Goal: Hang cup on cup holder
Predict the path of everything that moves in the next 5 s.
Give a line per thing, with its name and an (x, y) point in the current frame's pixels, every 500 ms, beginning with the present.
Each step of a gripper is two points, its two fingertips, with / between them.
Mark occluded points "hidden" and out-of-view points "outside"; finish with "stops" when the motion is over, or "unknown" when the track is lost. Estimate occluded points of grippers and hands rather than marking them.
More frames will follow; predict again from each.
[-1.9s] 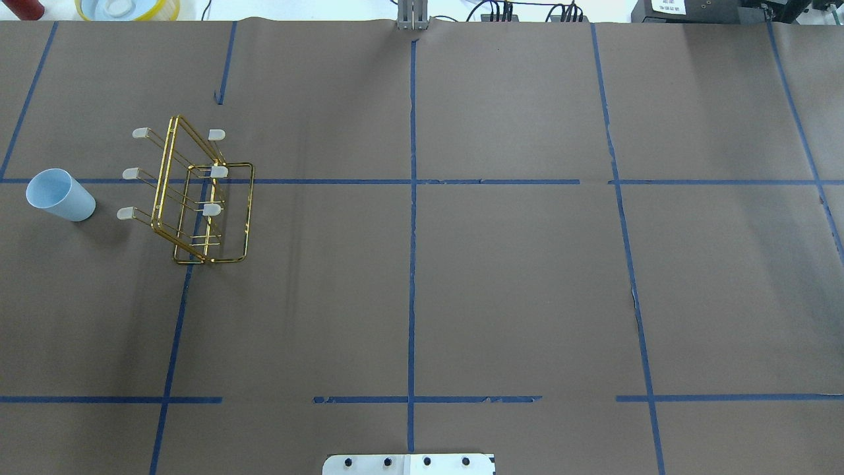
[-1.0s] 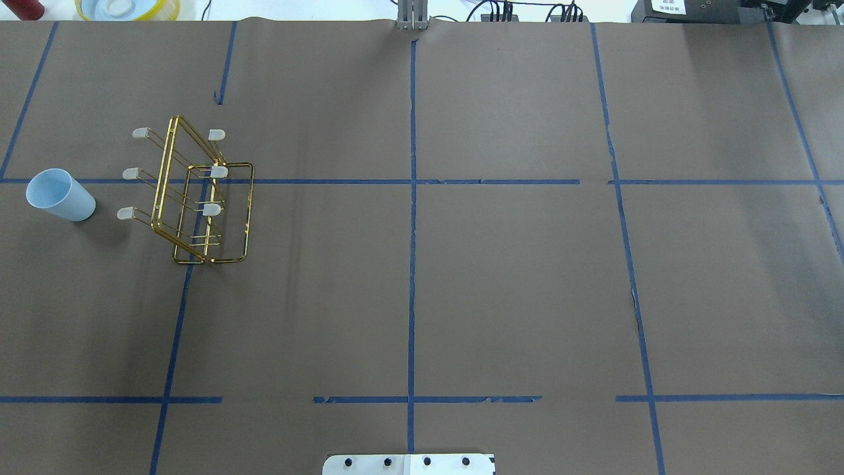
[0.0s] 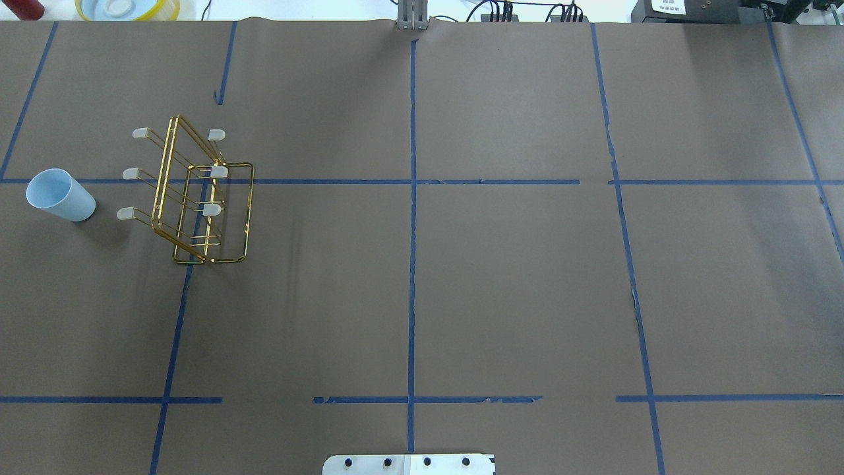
robot's left gripper: outside outside/(1, 154) outside/(9, 183) outside/(32, 188) (4, 212)/(55, 195) (26, 212)/(74, 195) (29, 208)/(77, 191) (32, 200)/(80, 183) (41, 200)/(88, 183) (45, 203)/(92, 187) (45, 205)/(92, 189)

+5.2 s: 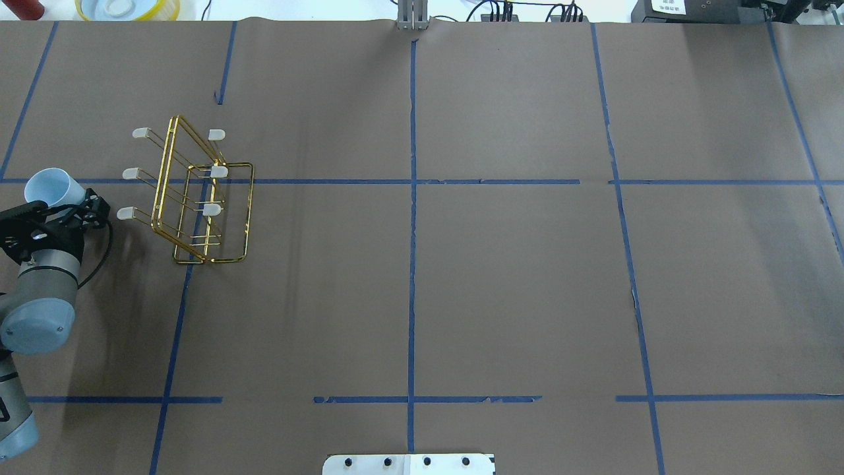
light blue cup: (59, 194) (59, 194) (59, 193) (44, 180) (22, 150) (9, 135) (6, 120) (4, 111) (8, 117) (13, 127) (29, 144)
robot's left gripper: (45, 205)/(92, 189) (44, 204)/(91, 188) (45, 202)/(90, 187) (43, 187)/(77, 175) (21, 158)/(54, 144) (3, 138)/(28, 123) (12, 118)/(8, 89) (18, 111)/outside (20, 116)/outside (39, 129)/outside (68, 155)/(14, 127)

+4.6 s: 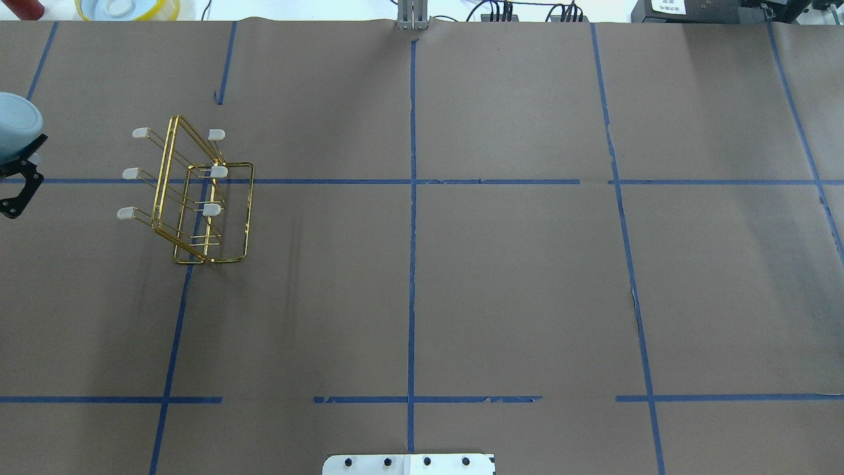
light blue cup: (13, 128) (31, 146) (48, 164) (65, 183) (90, 193) (100, 195) (108, 198) (112, 202) (116, 205) (133, 215) (140, 225)
robot's left gripper: (43, 132)/outside (70, 156)/(16, 130) (89, 167)/(36, 151) (94, 171)/(44, 163) (118, 178)/(69, 172) (127, 181)/(80, 175) (135, 185)/(88, 178) (139, 188)/(93, 180) (142, 190)/(96, 182) (151, 196)/(88, 184) (144, 188)/(79, 176)

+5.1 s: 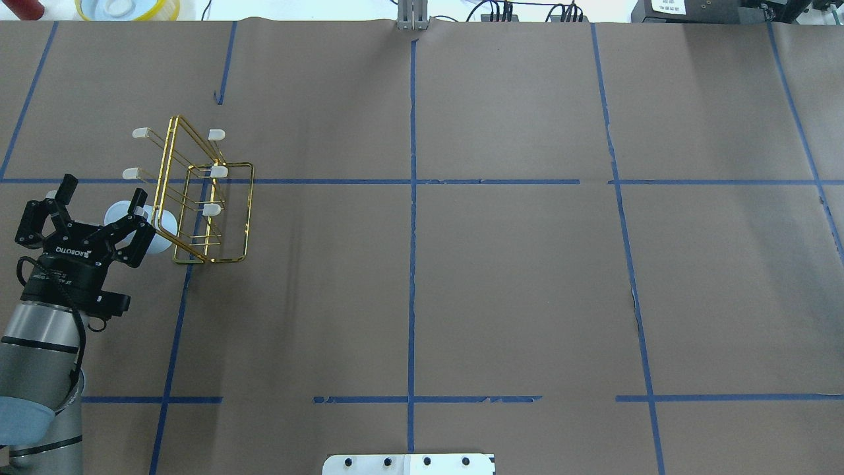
robot's left gripper: (141, 187)/(76, 174) (126, 192)/(55, 170) (106, 169)/(31, 137) (66, 119)/outside (8, 68)/outside outside outside outside outside outside outside

